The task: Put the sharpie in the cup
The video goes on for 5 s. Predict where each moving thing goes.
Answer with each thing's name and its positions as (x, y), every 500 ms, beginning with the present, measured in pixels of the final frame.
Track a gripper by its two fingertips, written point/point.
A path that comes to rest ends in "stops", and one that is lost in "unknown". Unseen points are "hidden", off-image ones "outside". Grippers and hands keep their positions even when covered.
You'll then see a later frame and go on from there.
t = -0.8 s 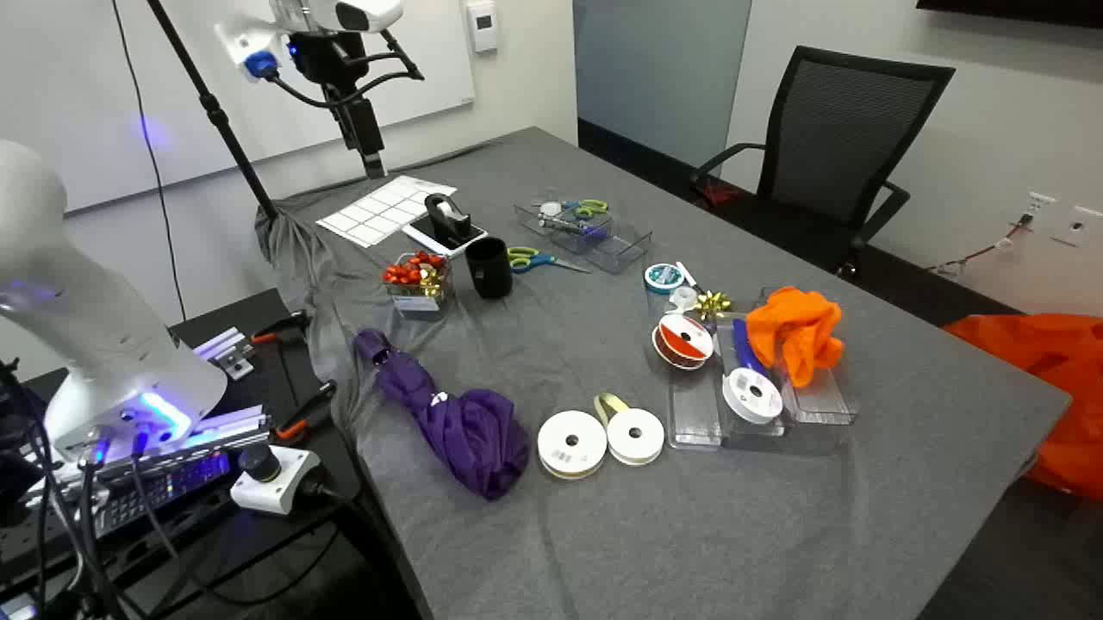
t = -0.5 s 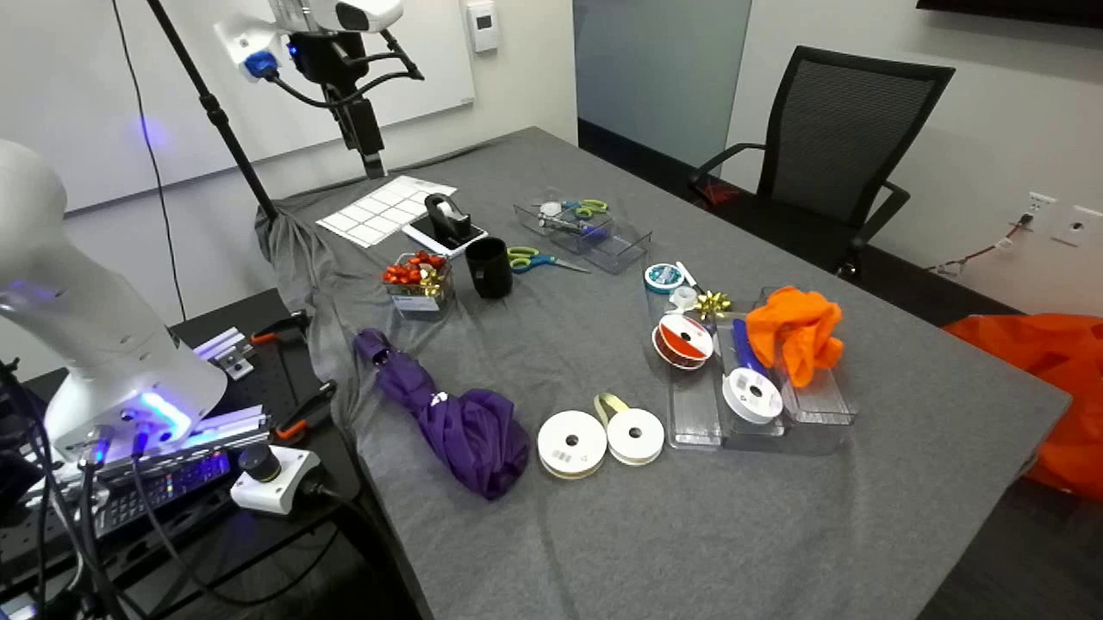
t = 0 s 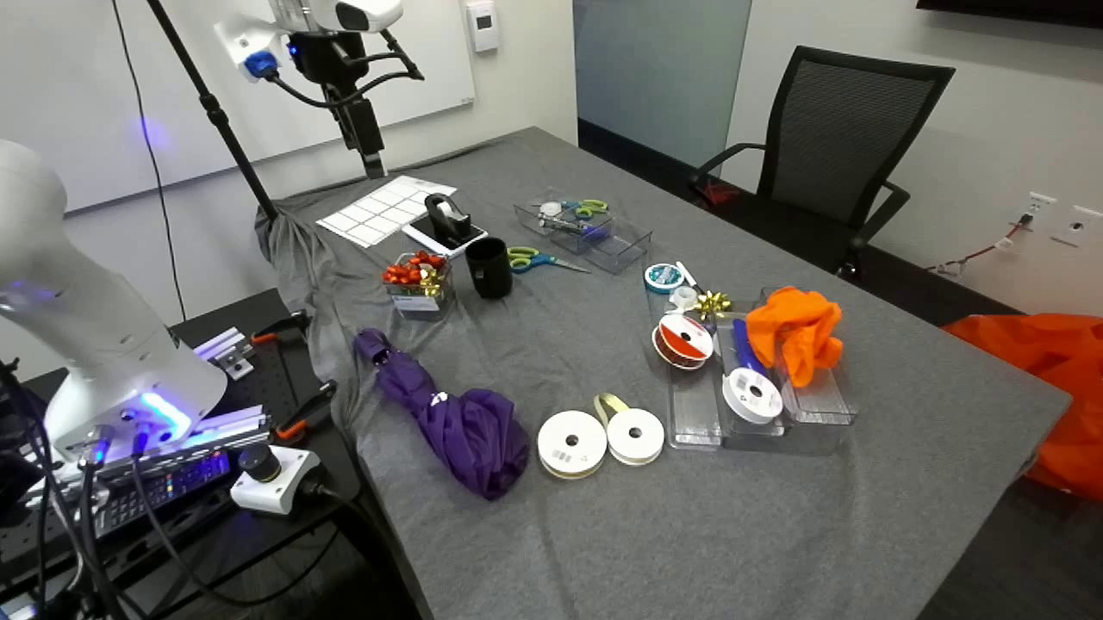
gripper: (378, 174)/(357, 148) (378, 174)/(357, 148) (378, 174)/(357, 148) (378, 168)/(358, 141) (430, 139)/(411, 110) (504, 138)/(488, 107) (524, 135)/(508, 105) (533, 154)/(521, 126) (552, 196)/(545, 173) (558, 214)/(548, 194) (560, 219)/(545, 200)

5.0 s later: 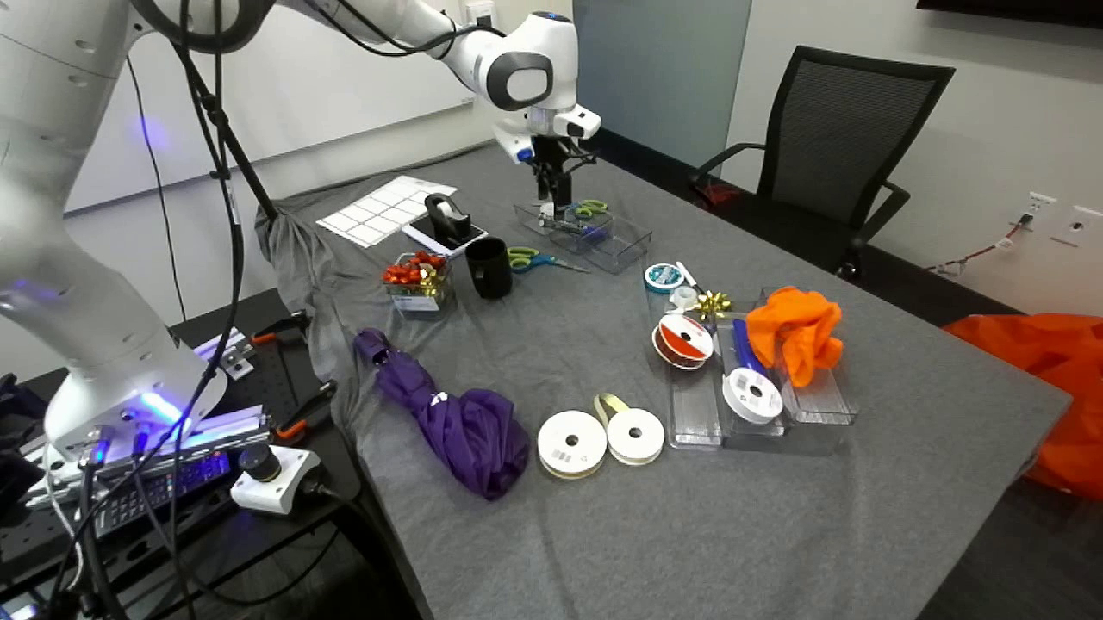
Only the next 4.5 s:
gray sharpie with blue cap: (572, 226) (572, 226) (559, 216) (539, 201) (519, 186) (489, 186) (469, 207) (465, 225) (472, 239) (471, 249)
gripper: (560, 219)/(545, 200) (558, 233)/(542, 216) (554, 232)/(547, 225) (544, 219)/(541, 216) (511, 184)/(508, 181) (466, 168)/(464, 165) (450, 194)/(449, 191) (444, 208)/(443, 205) (458, 228)/(458, 225) (487, 230)/(484, 219)

